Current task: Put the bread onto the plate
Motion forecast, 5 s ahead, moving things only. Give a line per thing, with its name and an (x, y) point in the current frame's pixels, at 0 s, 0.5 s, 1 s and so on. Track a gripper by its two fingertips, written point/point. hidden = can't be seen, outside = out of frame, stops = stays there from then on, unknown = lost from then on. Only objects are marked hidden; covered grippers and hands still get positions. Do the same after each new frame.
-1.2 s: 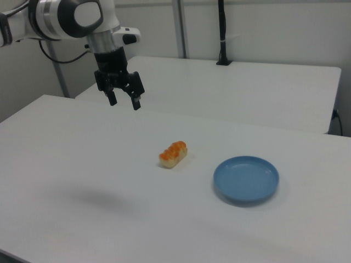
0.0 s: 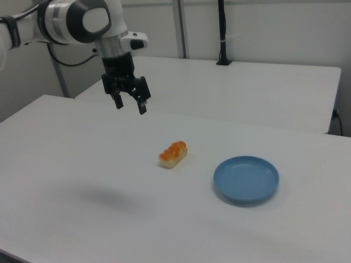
orange-topped bread: (173, 155) (173, 155) (173, 155) (173, 155) (173, 155) (173, 155) (173, 155) (180, 150) (201, 158) (223, 166) (244, 174)
gripper: (142, 112)/(121, 108) (167, 123)/(147, 117) (188, 137)/(168, 131) (198, 153)/(179, 146) (196, 158)/(178, 150) (178, 153)/(162, 143) (179, 161)/(164, 152) (182, 157)/(175, 154) (220, 158)/(211, 156) (250, 176)/(238, 175) (258, 175)/(233, 173)

